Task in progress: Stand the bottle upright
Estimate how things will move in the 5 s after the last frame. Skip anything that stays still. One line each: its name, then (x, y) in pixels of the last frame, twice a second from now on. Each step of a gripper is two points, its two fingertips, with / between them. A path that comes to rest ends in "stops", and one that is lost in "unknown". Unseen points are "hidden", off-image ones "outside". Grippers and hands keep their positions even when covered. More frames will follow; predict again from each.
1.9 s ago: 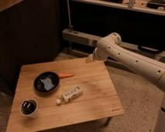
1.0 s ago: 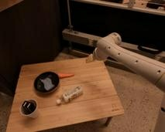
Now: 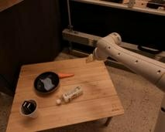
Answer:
robot's right gripper: (102, 60)/(87, 62) (101, 59)/(87, 65) (94, 54)/(90, 69) (90, 51)/(90, 68) (83, 55)/(86, 73) (77, 62)/(83, 80) (70, 70)/(79, 87) (64, 78)/(75, 94) (58, 87)/(71, 101) (57, 92)/(67, 106) (58, 89)/(65, 105)

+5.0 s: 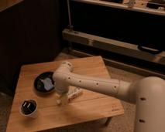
clear plastic bottle with white cap: (71, 95) (71, 95) (71, 95) (71, 95) (71, 95) (71, 96) (71, 97) (71, 93) (70, 91) (70, 89) (69, 88)
robot's right gripper: (58, 89)/(65, 105) (58, 91)/(65, 107) (58, 94)/(65, 109) (57, 95)/(64, 110) (57, 97)/(64, 109) (59, 100)/(61, 105) (59, 100)/(61, 104) (59, 93)/(61, 98) (61, 88)/(62, 93) (61, 86)/(62, 91) (61, 83)/(62, 88)

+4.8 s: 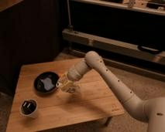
clear plastic bottle with white cap: (69, 88) (69, 88) (68, 89) (68, 90) (68, 91) (67, 90) (67, 89) (67, 89) (64, 86) (61, 84) (63, 82)
robot's right gripper: (60, 84)/(62, 89) (61, 83)/(62, 87) (61, 83)/(63, 88) (61, 85)/(62, 89) (62, 84)/(63, 89) (62, 83)/(64, 87) (62, 81)/(64, 87) (61, 76)/(67, 91) stops

